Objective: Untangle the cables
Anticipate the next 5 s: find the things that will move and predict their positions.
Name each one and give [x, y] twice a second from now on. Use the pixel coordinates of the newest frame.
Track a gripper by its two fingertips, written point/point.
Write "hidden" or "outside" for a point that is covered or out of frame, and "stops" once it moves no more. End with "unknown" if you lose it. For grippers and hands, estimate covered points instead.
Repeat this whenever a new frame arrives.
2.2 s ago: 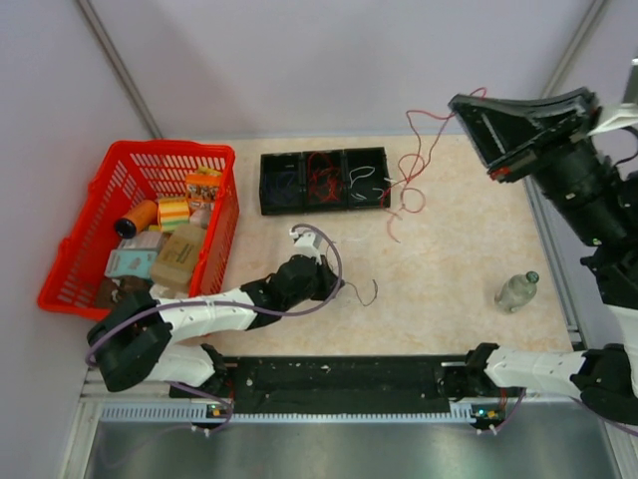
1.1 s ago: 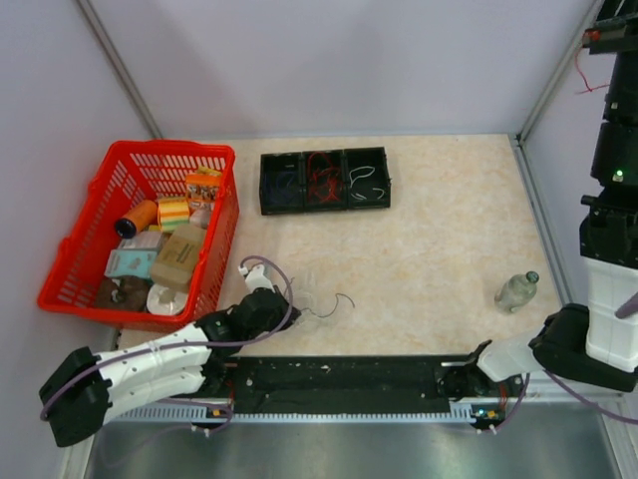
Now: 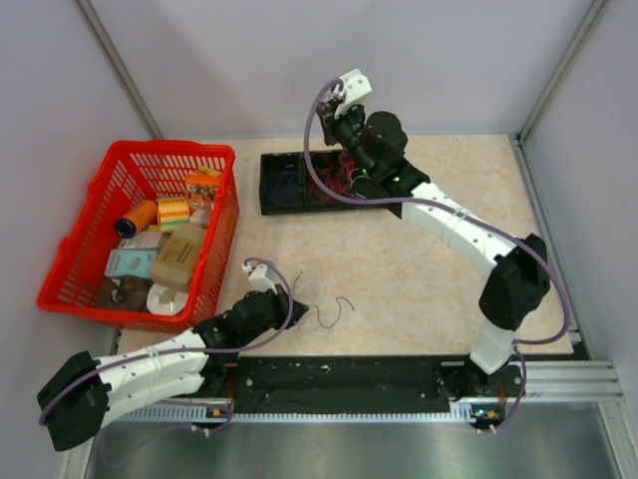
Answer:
red cable: [336, 170] [325, 168] [324, 172] [322, 177] stops
white cable: [309, 293] [311, 294] [310, 294] [310, 294] [310, 294] [311, 293] [315, 286] [321, 275] [319, 276] [322, 278] [325, 258]
white cable: [308, 297] [309, 297] [309, 297] [309, 297] [309, 297] [309, 297] [313, 290] [321, 277] stops
dark purple cable: [325, 306] [325, 306] [325, 306] [325, 306] [325, 306] [325, 306] [325, 300] [324, 289] stops
robot's left gripper: [307, 307]/[307, 307] [308, 308]/[308, 308] [308, 309]/[308, 309] [308, 309]/[308, 309] [308, 308]/[308, 308] [309, 307]/[309, 307] [308, 307]/[308, 307] [318, 285]/[318, 285] stops
robot's right gripper: [315, 104]/[316, 104] [308, 105]/[308, 105] [309, 122]/[309, 122] [309, 142]/[309, 142] [307, 167]/[308, 167] [319, 171]/[324, 171] [335, 187]/[363, 183] [344, 273]/[358, 265] [337, 272]/[344, 262] [325, 261]/[327, 259] [328, 230]/[328, 230]

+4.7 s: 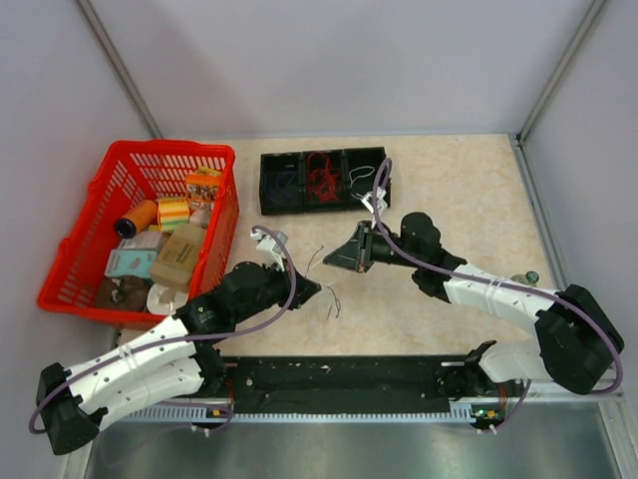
white cable: [324, 278] [330, 228] [353, 195] [376, 174] [367, 187] [366, 210] [372, 196] [377, 184] [376, 177] [349, 182] [333, 187]
white cable: [324, 283] [332, 245] [351, 223] [369, 215] [366, 221] [365, 228] [367, 214] [370, 208] [370, 202] [352, 195] [342, 198]
dark purple cable: [325, 285] [326, 285] [353, 277] [382, 306] [386, 320] [374, 311] [373, 310] [373, 309] [374, 304] [354, 264] [345, 276]
robot's left gripper: [319, 287]/[319, 287] [310, 274]/[333, 283] [309, 274]/[333, 286] [309, 274]/[333, 286] [309, 274]/[333, 286] [343, 252]/[373, 265] [321, 234]/[351, 248] [367, 256]/[379, 269] [373, 257]/[387, 269] [368, 210]/[368, 210] [352, 181]/[352, 181]
robot's right gripper: [323, 259]/[323, 259] [340, 203]/[341, 203] [370, 148]/[370, 148] [406, 102]/[406, 102] [375, 135]/[375, 135] [381, 191]/[382, 191] [398, 178]/[398, 178] [401, 134]/[401, 134] [395, 114]/[395, 114] [390, 179]/[390, 179] [348, 214]/[349, 214]

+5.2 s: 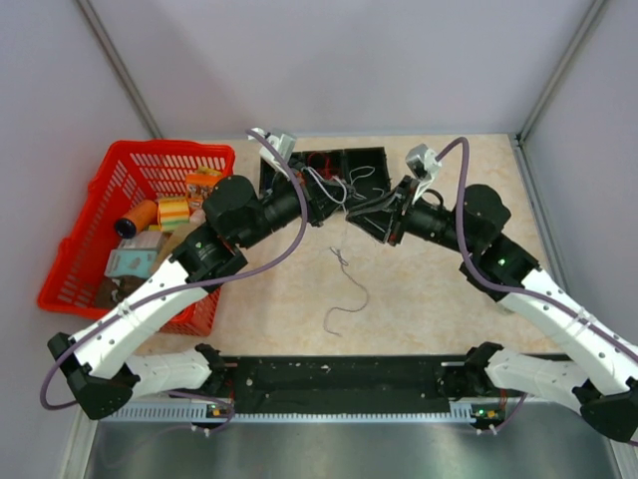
white cable: [331, 188] [337, 194] [338, 194] [335, 194] [353, 183] [396, 125] [418, 110] [406, 159] [371, 160] [335, 145] [344, 167]
white cable: [341, 200] [348, 215] [350, 210] [351, 207] [361, 198] [403, 154] [412, 148] [380, 204] [362, 268] stops
dark purple cable: [346, 292] [379, 273] [366, 260] [350, 256] [338, 270] [308, 304] [307, 311] [302, 309] stops
robot's left gripper: [354, 187]/[354, 187] [357, 191]/[357, 191] [339, 200]/[354, 208] [341, 241]/[358, 252] [339, 260]/[339, 260] [310, 299]/[310, 299] [308, 296]/[334, 301] [341, 233]/[367, 247] [336, 248]/[358, 256] [308, 281]/[332, 290] [304, 285]/[328, 294]
robot's right gripper: [346, 215]/[349, 211] [340, 217]/[344, 210] [348, 199]/[348, 199] [355, 191]/[355, 191] [370, 176]/[370, 176] [459, 64]/[459, 64] [430, 60]/[431, 60] [442, 88]/[442, 88] [423, 95]/[423, 95] [374, 98]/[374, 98] [363, 117]/[363, 117]

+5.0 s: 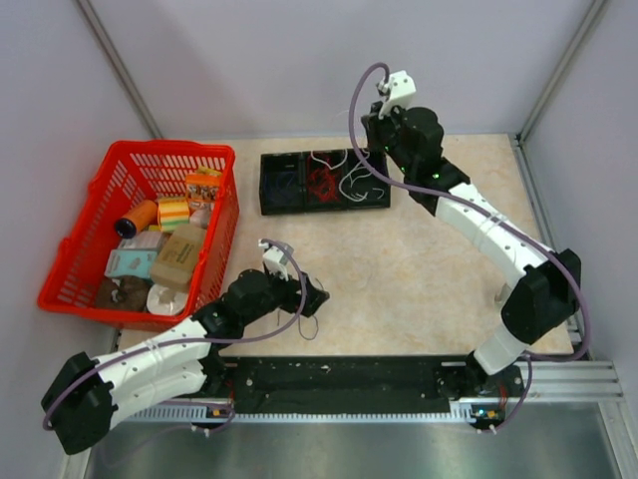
white cable: [344, 167] [351, 169] [362, 171] [360, 176] [364, 181] stops
white cable: [365, 271] [365, 271] [365, 271] [365, 271] [365, 271] [365, 271] [365, 271] [363, 274] [361, 270] [366, 237] [368, 180]
robot's left gripper: [304, 284]/[328, 294] [308, 257]/[335, 268] [306, 202]/[337, 211] [290, 195]/[322, 203] [281, 197]/[314, 205] [281, 204]/[314, 211] [287, 213]/[318, 218] [278, 232]/[307, 235] [271, 237]/[300, 239] [268, 241]/[297, 242] [279, 224]/[311, 225]
robot's right gripper: [363, 118]/[363, 118] [370, 124]/[370, 124] [380, 112]/[380, 112] [374, 144]/[374, 144] [386, 165]/[386, 165] [359, 177]/[378, 175] [351, 256]/[378, 244] [337, 293]/[358, 275] [351, 278]/[353, 277] [357, 233]/[357, 233] [371, 129]/[371, 129]

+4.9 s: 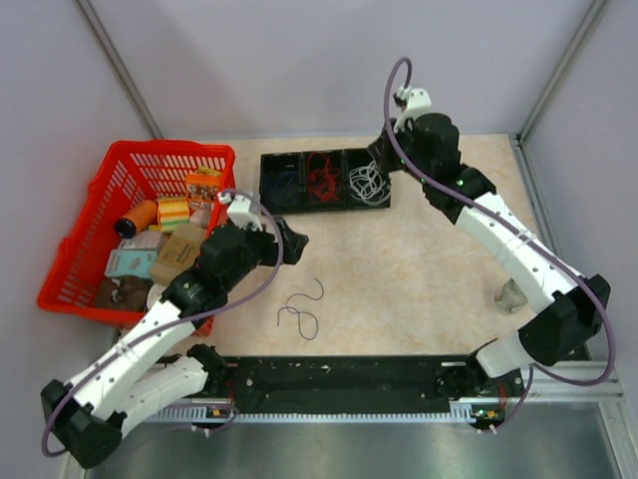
white cable: [371, 182] [358, 176] [352, 173] [354, 169] [354, 168] [356, 160] [340, 165] [332, 162] [340, 159] [347, 158] [350, 158]
robot's left gripper: [275, 235]/[306, 236] [280, 196]/[311, 198] [287, 194]/[314, 196] [291, 218]/[319, 221] [292, 223]/[320, 226] [292, 233]/[320, 238] [295, 232]/[322, 235] [293, 225]/[321, 229] [318, 178]/[334, 177] [321, 170]/[327, 170] [329, 169]/[348, 170]
robot's right gripper: [369, 147]/[370, 147] [368, 134]/[368, 134] [370, 149]/[370, 149] [381, 114]/[381, 114] [383, 115]/[383, 115] [391, 87]/[391, 87] [358, 106]/[358, 106] [336, 111]/[336, 111] [352, 108]/[352, 109] [355, 108]/[355, 108] [357, 106]/[357, 106]

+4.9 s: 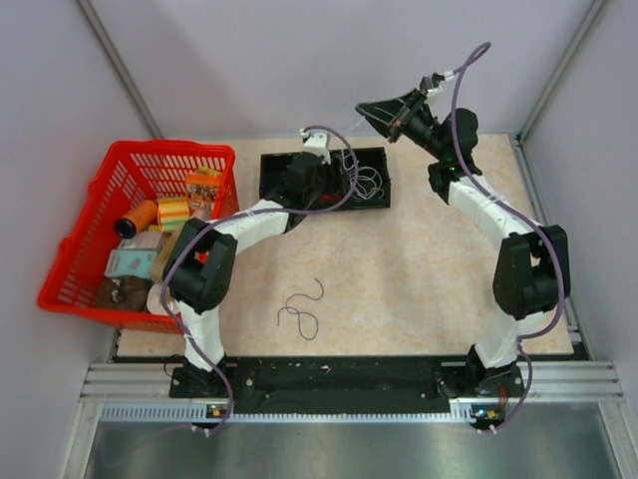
white cable: [349, 158] [354, 161] [361, 166] [365, 169] [362, 168] [359, 168] [357, 171] [358, 175] [357, 172] [362, 173] [368, 170]
robot's left gripper: [327, 172]/[346, 174] [314, 162]/[314, 162] [322, 137]/[322, 137] [316, 171]/[316, 171] [311, 175]/[311, 175] [313, 126]/[313, 126] [309, 133]/[309, 133] [326, 154]/[326, 154] [310, 153]/[310, 153] [311, 136]/[311, 136] [359, 130]/[359, 130]
robot's right gripper: [357, 106]/[357, 106] [361, 111]/[361, 111] [373, 133]/[373, 133] [379, 137]/[379, 137] [384, 142]/[384, 142] [361, 164]/[361, 164] [357, 160]/[357, 160] [370, 154]/[371, 154] [379, 163]/[379, 163] [388, 150]/[389, 150] [384, 161]/[384, 161]

